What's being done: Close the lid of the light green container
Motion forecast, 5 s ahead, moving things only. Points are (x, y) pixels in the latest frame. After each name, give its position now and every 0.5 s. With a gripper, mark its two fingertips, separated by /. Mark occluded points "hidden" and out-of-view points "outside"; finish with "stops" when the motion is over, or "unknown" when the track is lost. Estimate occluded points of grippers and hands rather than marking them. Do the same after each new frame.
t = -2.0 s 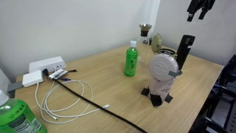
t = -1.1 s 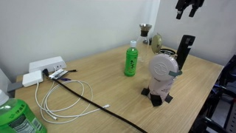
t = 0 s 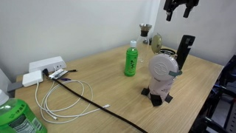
gripper: (184, 17)/(169, 21) (181, 20)/(166, 24) (181, 20)/(166, 24) (177, 21)/(162, 25) (173, 27)/(155, 30) (169, 30)/(151, 32) (167, 31)/(150, 31) (167, 31)/(150, 32) (168, 33)/(151, 35) (166, 35)/(151, 35) (165, 35)/(152, 36)

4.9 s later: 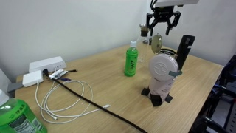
light green container lid: (157, 44) (157, 44) (157, 44) (157, 44) (157, 44) (157, 44) (158, 44) (161, 43) (163, 43) (163, 45) (163, 47)
gripper: (166, 35)/(152, 35) (162, 36)/(155, 36) (159, 36)/(155, 36) (159, 36)/(155, 36) (159, 36)/(155, 36) (160, 36)/(156, 36) (161, 36)/(157, 36) (165, 35)/(161, 35) (167, 35)/(163, 35) (170, 38)/(165, 38) (172, 40)/(167, 41)

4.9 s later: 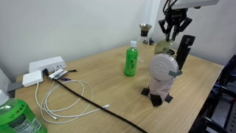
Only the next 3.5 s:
light green container lid: (163, 47) (164, 47) (167, 50) stops
gripper: (172, 40)/(167, 41) (173, 41)/(168, 41) (180, 48)/(175, 48) (184, 51)/(178, 52) (184, 48)/(178, 49) (184, 42)/(177, 43) (185, 39)/(173, 40) (185, 39)/(173, 40)

